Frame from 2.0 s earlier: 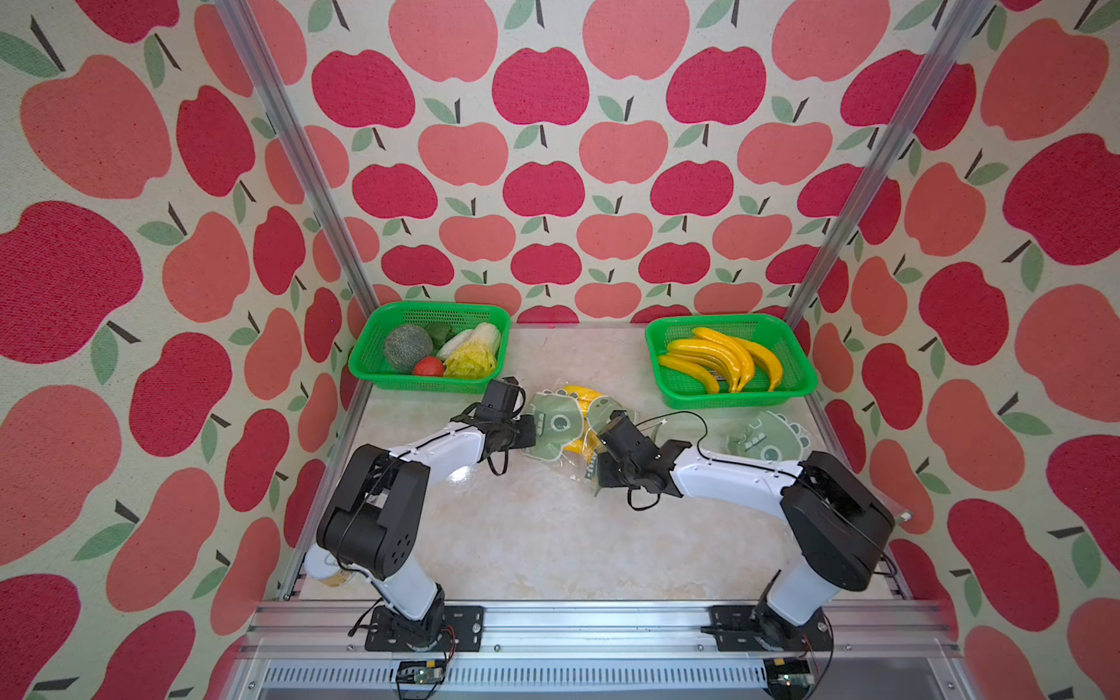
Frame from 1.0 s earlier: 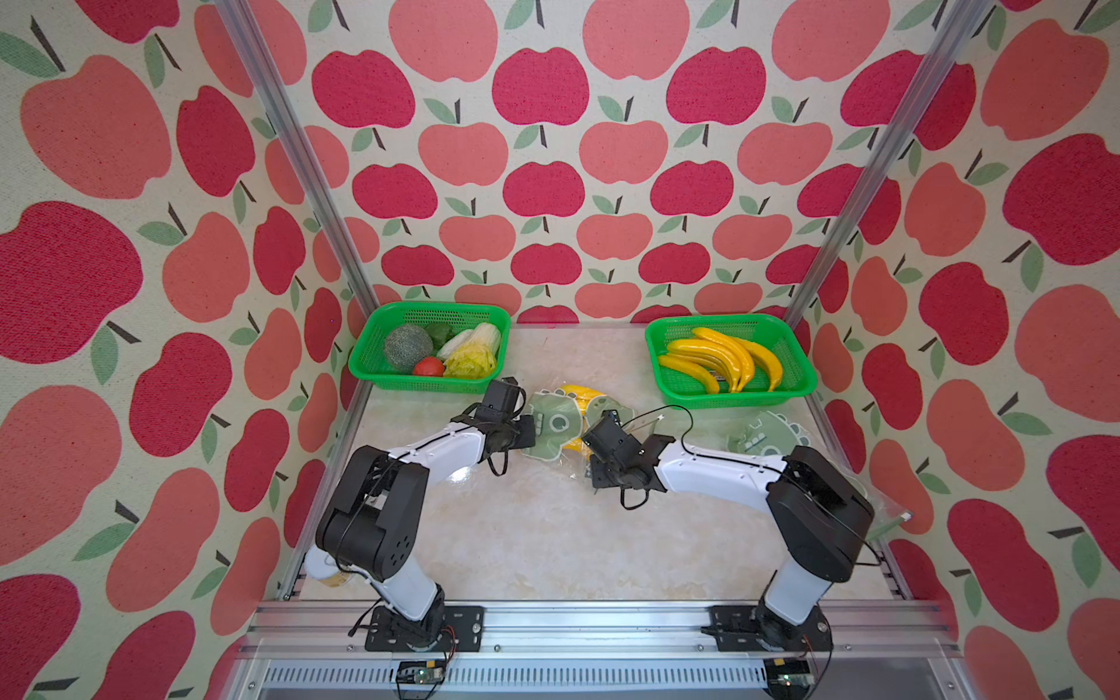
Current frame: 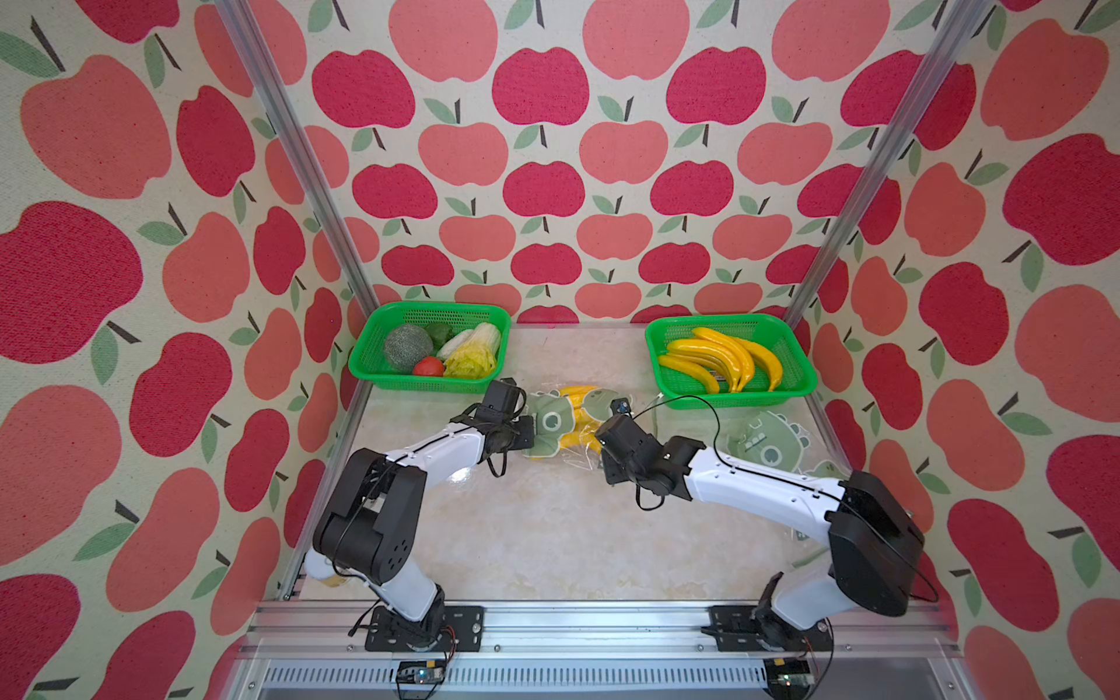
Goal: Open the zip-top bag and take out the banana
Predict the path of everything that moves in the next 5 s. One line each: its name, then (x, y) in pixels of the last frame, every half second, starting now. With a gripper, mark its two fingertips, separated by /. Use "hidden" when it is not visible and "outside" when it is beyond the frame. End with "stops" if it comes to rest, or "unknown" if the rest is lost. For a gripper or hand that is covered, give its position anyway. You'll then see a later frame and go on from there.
yellow banana bunch: (576, 418) (577, 418) (591, 420) (597, 421) (605, 422) (625, 415) (655, 381) (717, 332) (765, 339) (763, 345) (755, 348)
robot's left gripper: (524, 434)/(525, 434) (527, 437)/(527, 437) (526, 435)/(527, 435) (513, 434)/(514, 434) (503, 437)/(503, 437) (491, 436)/(492, 436) stops
robot's right gripper: (614, 455)/(620, 454) (610, 459)/(615, 457) (626, 448)/(631, 448) (636, 455)/(641, 454) (638, 457)/(643, 456) (663, 449)/(668, 449) (689, 414)/(694, 414) (749, 366)/(755, 367) (798, 383)/(803, 385) (785, 381)/(794, 388) (781, 371)/(790, 377)

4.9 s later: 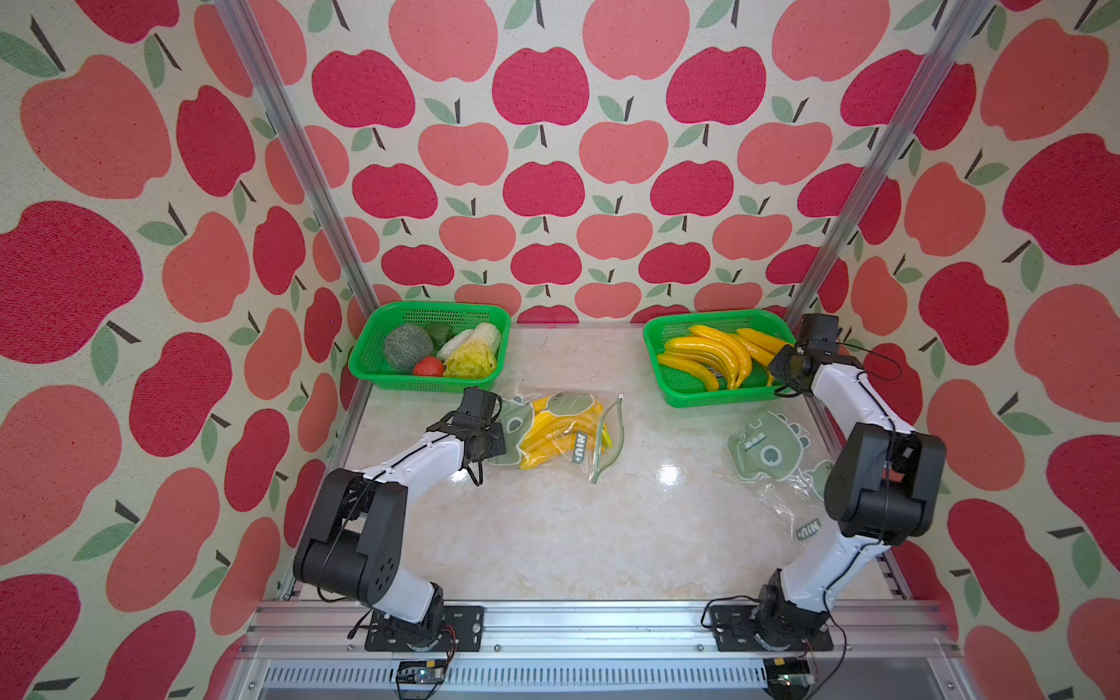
single yellow banana: (553, 446) (553, 446) (554, 447) (555, 448) (554, 448) (553, 447) (553, 444) (554, 443) (569, 444) (616, 435) (668, 390)
robot's right gripper: (783, 369)/(792, 375) (763, 366)/(784, 377) (693, 380)/(716, 385) (607, 455)/(624, 449) (584, 461)/(596, 455) (588, 458)/(601, 452) (591, 454)/(599, 451) (597, 455)/(600, 454) (616, 460)/(618, 459) (658, 462)/(660, 462) (708, 432)/(710, 433)

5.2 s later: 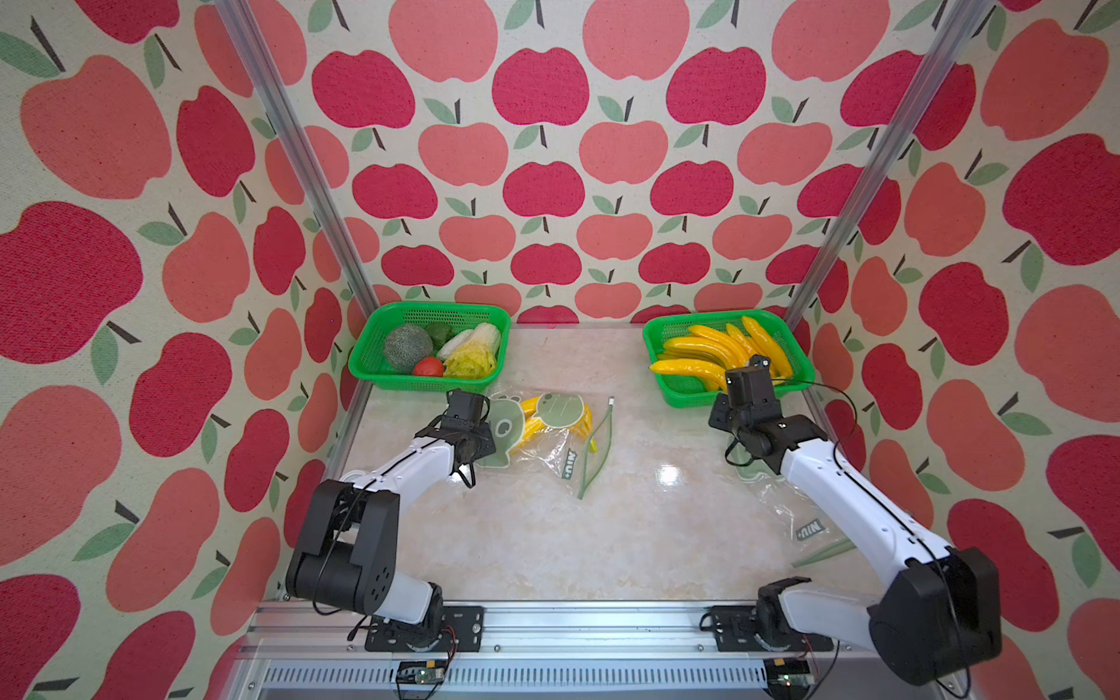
yellow banana bunch: (551, 418) (551, 418) (551, 418) (551, 418) (553, 418) (556, 418) (558, 418) (555, 418) (562, 421) (579, 429) (611, 420)
robot's right gripper: (729, 407)/(732, 408) (738, 377)/(741, 378) (722, 382)/(726, 383) (713, 378)/(726, 383) (700, 374)/(723, 380) (618, 429)/(638, 424) (590, 450)/(608, 441) (587, 435)/(596, 431) (596, 441)/(601, 438) (616, 449)/(622, 447) (638, 461)/(645, 460)

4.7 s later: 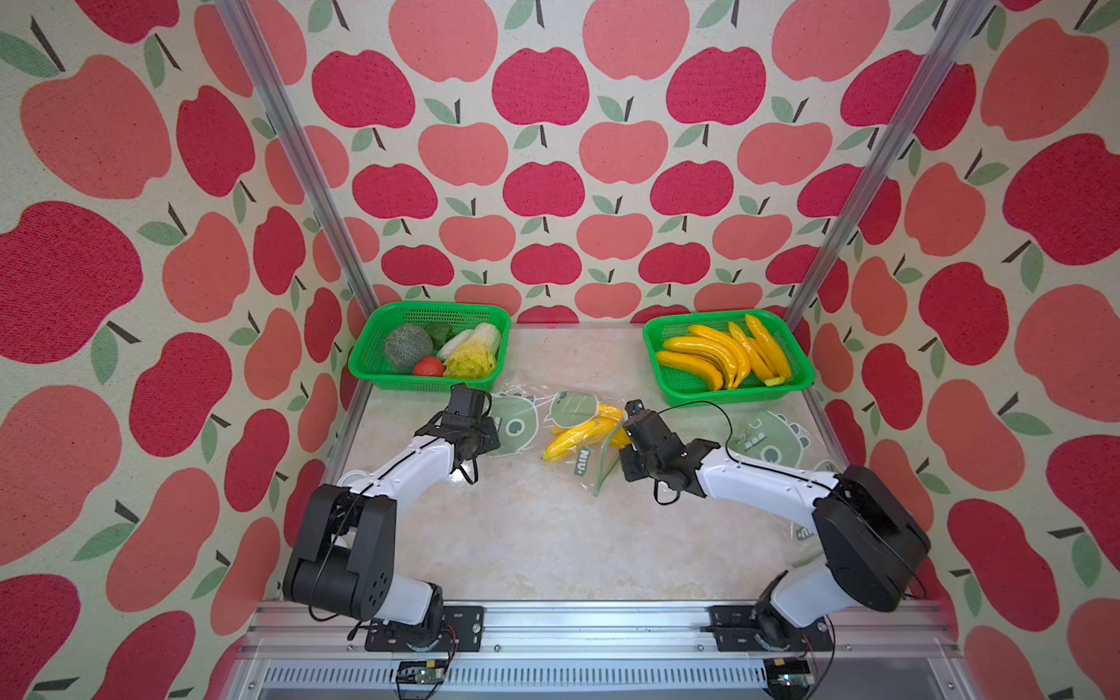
clear zip-top bag with green print: (553, 432) (550, 424) (548, 422) (549, 426) (555, 428) (567, 426) (581, 428) (596, 433) (603, 438) (618, 438) (706, 423)
yellow banana bunch: (588, 430) (631, 411) (666, 385) (689, 352) (700, 335) stops
robot's left gripper: (482, 437)/(483, 437) (478, 438)/(479, 438) (478, 440)/(479, 439) (479, 441)/(480, 441) (480, 445)/(481, 445) (490, 444)/(491, 443) (523, 427)/(524, 427) (536, 435)/(537, 435) (532, 442)/(533, 442) (514, 442)/(528, 444) (482, 442)/(519, 439)
robot's right gripper: (628, 455)/(634, 454) (656, 456)/(663, 455) (714, 421)/(721, 422) (728, 377)/(735, 379) (723, 373)/(729, 375) (713, 374)/(730, 380) (717, 379)/(746, 391) (662, 444)/(690, 459) (642, 450)/(657, 460) (656, 449)/(657, 449) (768, 433)/(769, 434)

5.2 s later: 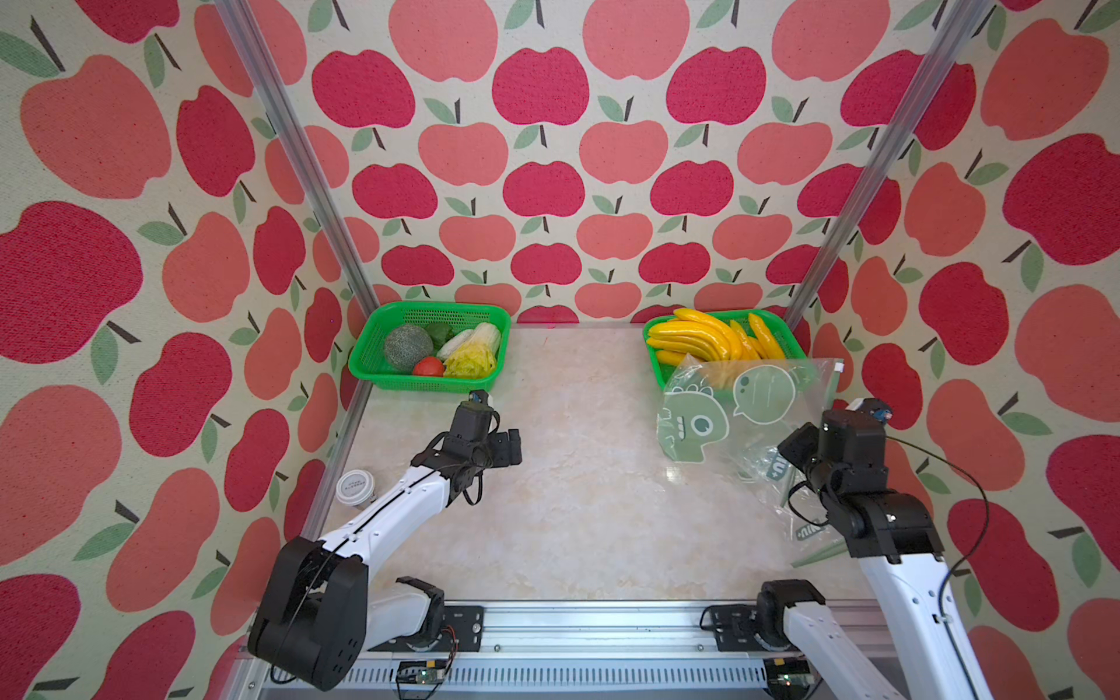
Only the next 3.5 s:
clear zip-top bag with green print: (745, 416) (819, 443) (806, 460) (804, 459) (801, 464) (803, 466) (809, 468) (812, 470)
robot's left gripper: (481, 444)/(519, 441) (480, 444)/(519, 441) (480, 444)/(519, 441) (479, 445)/(519, 441) (478, 443)/(519, 439) (466, 433)/(511, 431) (433, 422)/(477, 423) (431, 420)/(473, 423)
robot's right gripper: (804, 435)/(804, 436) (869, 496)/(870, 497) (837, 535)/(837, 537) (830, 502)/(842, 540) (858, 479)/(886, 533) (754, 428)/(794, 452) (700, 430)/(742, 429) (721, 419)/(762, 421)

